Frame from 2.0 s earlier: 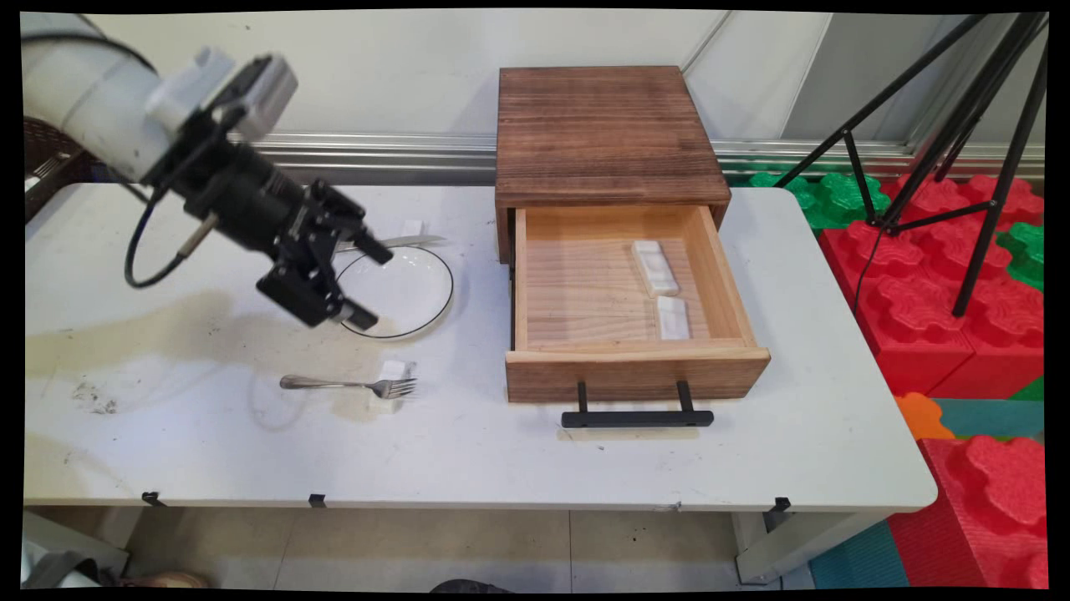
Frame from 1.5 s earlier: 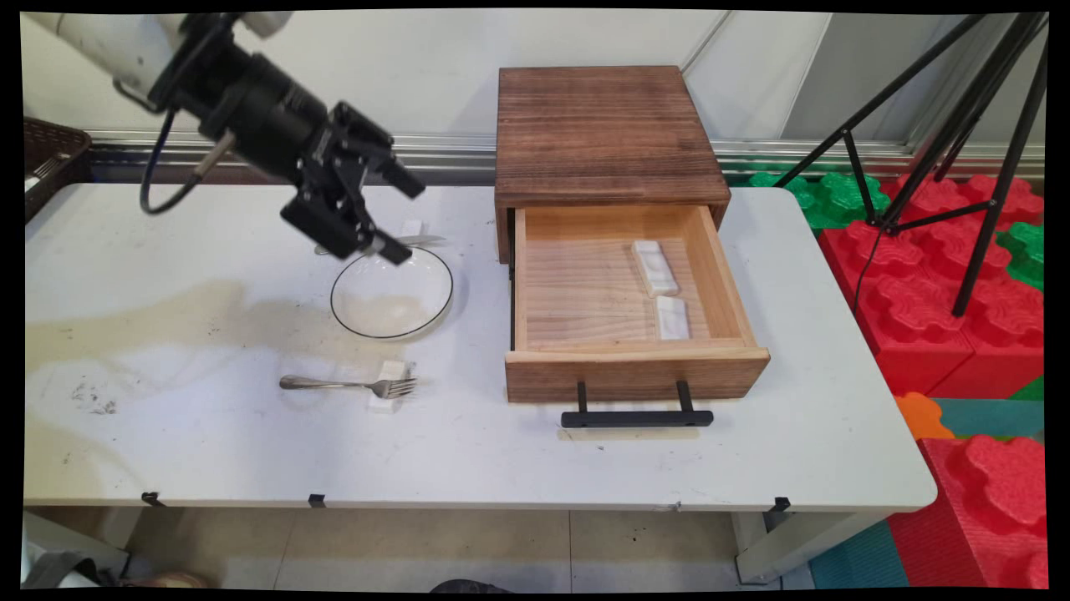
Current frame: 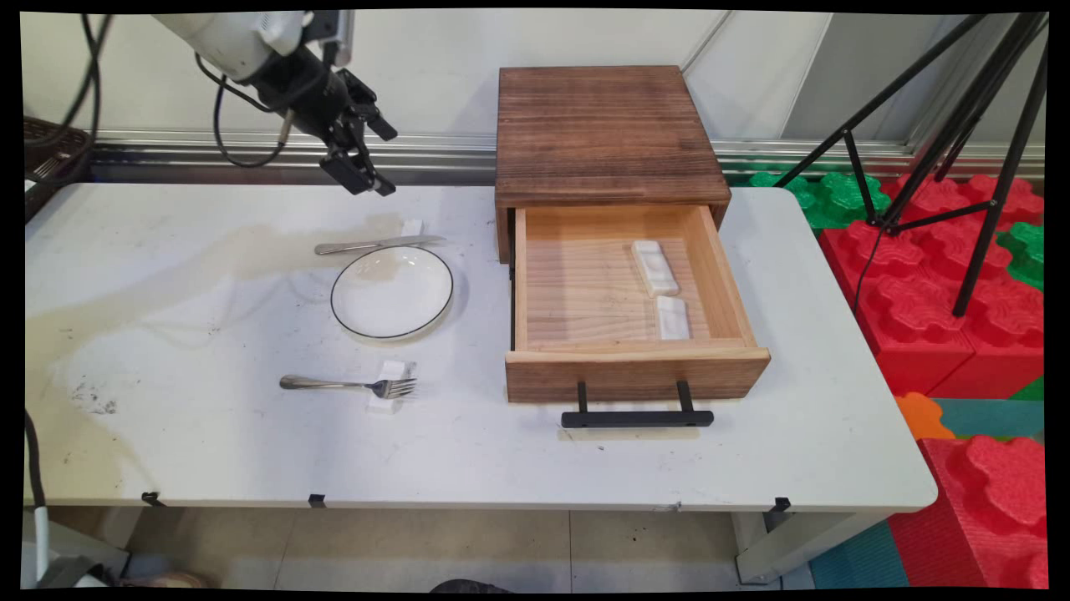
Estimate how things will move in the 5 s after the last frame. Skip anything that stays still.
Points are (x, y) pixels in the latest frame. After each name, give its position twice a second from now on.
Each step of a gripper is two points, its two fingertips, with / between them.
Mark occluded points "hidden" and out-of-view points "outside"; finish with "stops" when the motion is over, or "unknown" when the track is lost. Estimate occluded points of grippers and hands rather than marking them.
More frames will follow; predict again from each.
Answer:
silver table knife: (380, 244) (380, 244) (380, 244) (380, 244) (380, 244) (380, 244) (380, 244) (377, 240) (373, 235) (367, 226) (360, 211)
black two-finger gripper: (391, 190)/(395, 135) (384, 204)/(388, 152) (371, 219)/(374, 171) (361, 236)/(365, 190) (358, 248)/(364, 203) (359, 255)/(367, 211) (364, 252)/(369, 227) (363, 246)/(366, 233) (359, 240)/(361, 232) (354, 233)/(356, 224) (346, 219)/(349, 211)

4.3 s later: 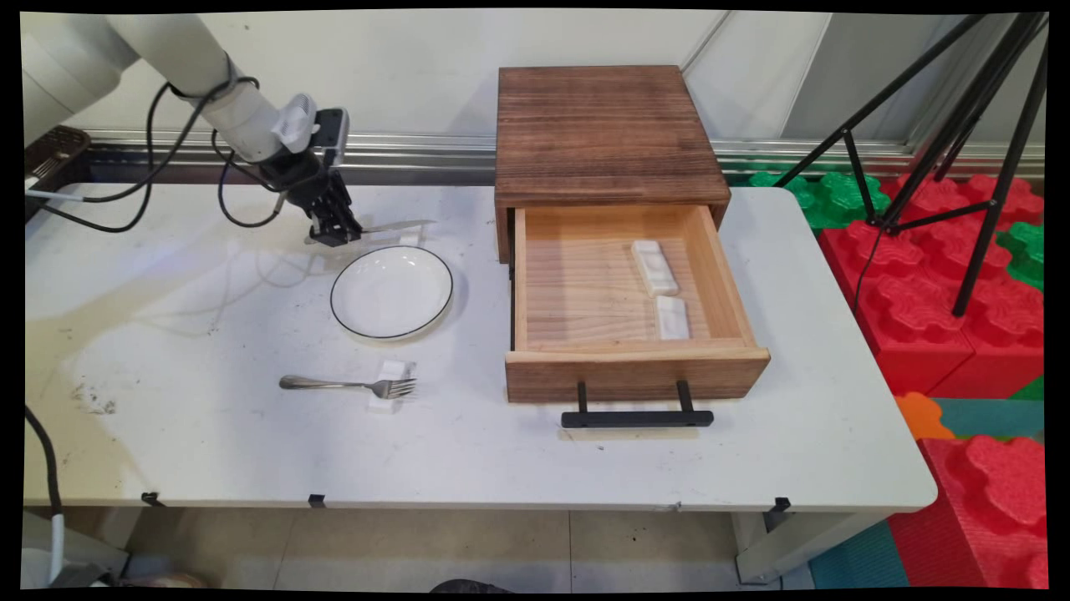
silver table knife: (369, 230) (362, 216) (362, 198) (376, 178) (415, 164) (467, 157) (516, 161) (558, 176) (592, 193) (609, 208) (619, 221)
black two-finger gripper: (356, 237)/(358, 229) (349, 223)/(352, 215) (348, 207)/(351, 198) (360, 188)/(364, 178) (397, 178)/(400, 168) (446, 172)/(450, 162) (494, 176)/(498, 166) (537, 191)/(540, 181) (570, 208)/(573, 198) (588, 223)/(592, 213) (599, 235)/(602, 225)

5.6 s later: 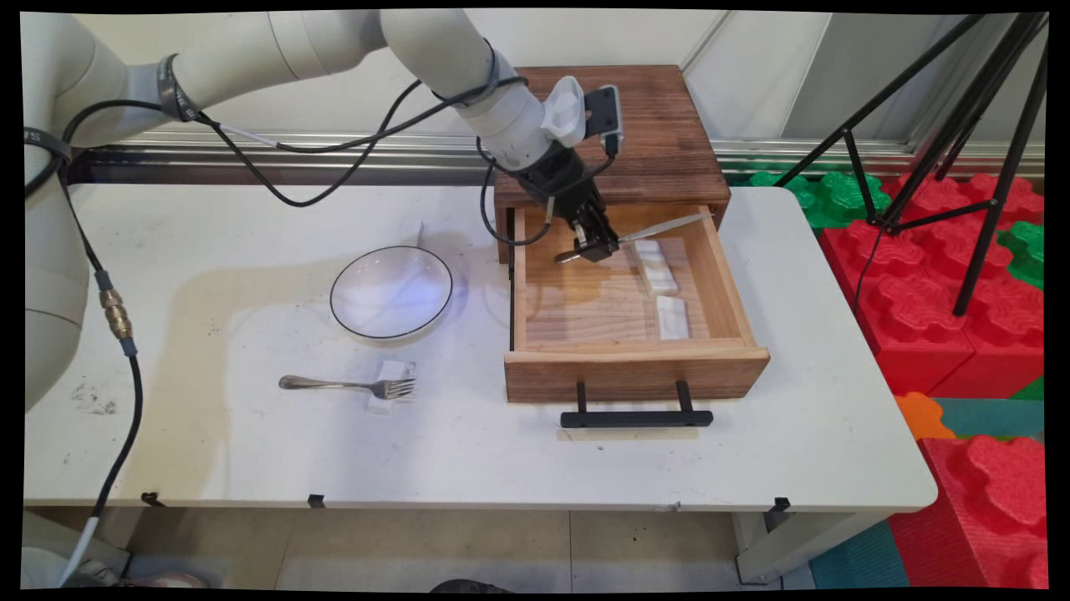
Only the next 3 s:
silver table knife: (630, 237) (632, 243) (634, 249) (635, 251) (635, 254) (627, 256) (612, 265)
black two-finger gripper: (612, 250)/(615, 240) (614, 255)/(617, 245) (617, 260)/(619, 250) (619, 263)/(620, 253) (620, 265)/(622, 255) (611, 267)/(613, 257) (594, 275)/(595, 265)

